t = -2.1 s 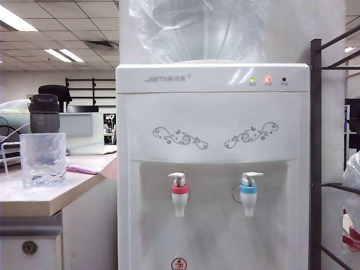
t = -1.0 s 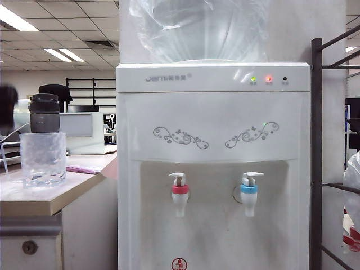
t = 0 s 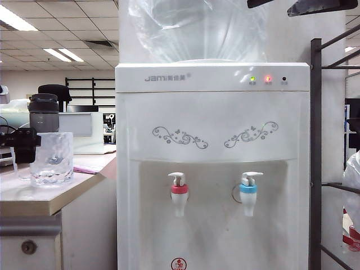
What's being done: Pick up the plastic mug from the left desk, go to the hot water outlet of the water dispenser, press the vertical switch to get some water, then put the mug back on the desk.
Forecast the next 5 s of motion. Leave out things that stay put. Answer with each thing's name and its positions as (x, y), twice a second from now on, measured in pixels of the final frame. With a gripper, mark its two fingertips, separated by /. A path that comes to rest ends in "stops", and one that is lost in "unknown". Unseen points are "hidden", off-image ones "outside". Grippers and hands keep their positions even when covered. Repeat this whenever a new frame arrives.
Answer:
clear plastic mug: (51, 160) (37, 160) (37, 160) (37, 160) (40, 162) (55, 171) (71, 181) (120, 192) (140, 201) (157, 220) (167, 247)
robot's left gripper: outside/(29, 153) (6, 148)/(9, 148) (6, 148)/(8, 148) (6, 148)/(8, 148) (5, 148)/(8, 148) (3, 144)/(6, 144) (43, 157)/(46, 157) (115, 160)/(117, 160) (118, 168)/(121, 168) (126, 196)/(129, 196) (137, 225)/(140, 225)
robot's right gripper: (247, 7)/(287, 17) (247, 7)/(287, 17) (246, 11)/(286, 21) (254, 33)/(280, 40) (263, 35)/(273, 38) (264, 39)/(274, 42) (264, 39)/(274, 42) (265, 43)/(275, 46) (266, 48)/(275, 50) (263, 58)/(272, 60) (260, 69)/(269, 70)

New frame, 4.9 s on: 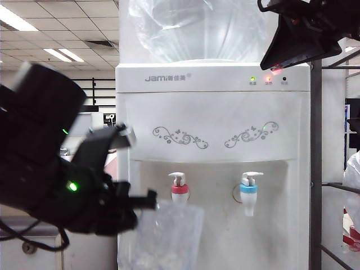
clear plastic mug: (165, 248) (176, 247) (171, 258) (167, 263) (166, 265) (169, 260) (176, 234) (177, 231) (173, 236) (171, 236) (172, 234)
robot's left gripper: (135, 222)/(138, 223) (147, 229)/(150, 229) (137, 238)/(139, 238) (129, 240)/(131, 241) (135, 234)/(138, 234) (135, 233)/(138, 234) (151, 206)/(153, 206) (146, 219)/(149, 219) (141, 218)/(143, 218) (139, 214)/(141, 214) (139, 212)/(142, 212)
robot's right gripper: (260, 68)/(269, 70) (259, 66)/(268, 68) (258, 64)/(268, 66) (258, 64)/(268, 66) (258, 64)/(267, 66) (258, 70)/(267, 72) (257, 75)/(265, 77) (244, 91)/(245, 92) (217, 118)/(218, 119) (213, 120)/(215, 120) (213, 120)/(215, 120)

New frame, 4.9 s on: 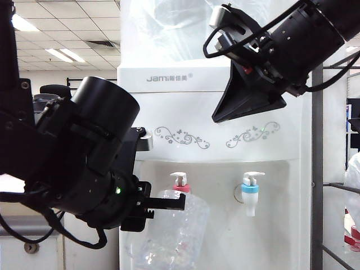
clear plastic mug: (171, 235) (175, 229) (176, 223) (175, 222) (175, 224) (173, 229) (173, 232) (173, 232) (173, 232) (173, 232) (172, 235)
robot's left gripper: (139, 213)/(142, 213) (140, 210)/(143, 210) (145, 198)/(148, 198) (145, 198)/(147, 198) (144, 201)/(147, 201) (141, 210)/(144, 210) stops
robot's right gripper: (213, 120)/(215, 120) (213, 120)/(215, 120) (213, 120)/(215, 120) (213, 120)/(215, 120) (213, 118)/(215, 119) (199, 145)/(201, 146) (183, 168)/(185, 169) (175, 160)/(177, 160) (173, 176)/(175, 176) (174, 184)/(176, 184) (178, 191)/(180, 192)

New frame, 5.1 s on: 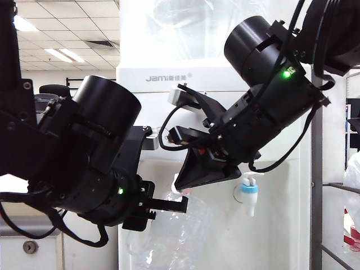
white lever of the red hot water tap: (178, 184) (178, 184) (178, 184) (178, 184) (178, 184) (178, 184) (178, 183) (179, 178) stops
robot's right gripper: (178, 191)/(180, 192) (177, 190)/(179, 190) (178, 190)/(180, 190) (178, 189)/(180, 190) (178, 189)/(180, 189) (178, 189)/(180, 189) (178, 189)/(180, 189) (179, 113)/(181, 114) (225, 42)/(227, 43) (233, 49)/(235, 50) (239, 65)/(240, 67)

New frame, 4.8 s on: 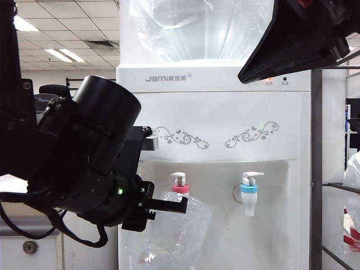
clear plastic mug: (172, 236) (172, 236) (172, 236) (173, 242) (180, 246) (207, 221) (184, 201) (131, 173) (70, 148) (28, 136) (18, 140)
robot's left gripper: (140, 212)/(143, 212) (140, 212)/(143, 212) (140, 212)/(143, 212) (142, 214)/(145, 214) (146, 220)/(149, 221) (182, 197)/(185, 198) (152, 179)/(155, 179) (103, 144)/(106, 144) (30, 116)/(34, 116) outside outside
robot's right gripper: (240, 77)/(242, 78) (239, 48)/(241, 50) (240, 43)/(241, 45) stops

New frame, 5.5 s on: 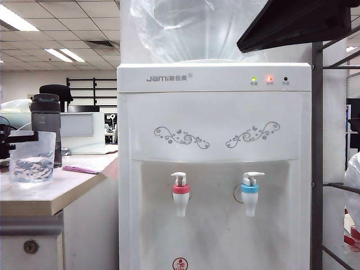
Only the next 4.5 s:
clear plastic mug: (31, 157) (28, 160) (27, 160) stops
robot's left gripper: (0, 146)/(3, 146) outside outside/(2, 167) outside outside outside outside outside outside outside
robot's right gripper: (240, 44)/(241, 46) (240, 44)/(241, 46) (240, 44)/(241, 46) (240, 44)/(241, 46) (240, 44)/(241, 46) (240, 44)/(241, 46) (240, 44)/(241, 46) (240, 44)/(241, 46) (240, 45)/(241, 47) (256, 25)/(257, 27)

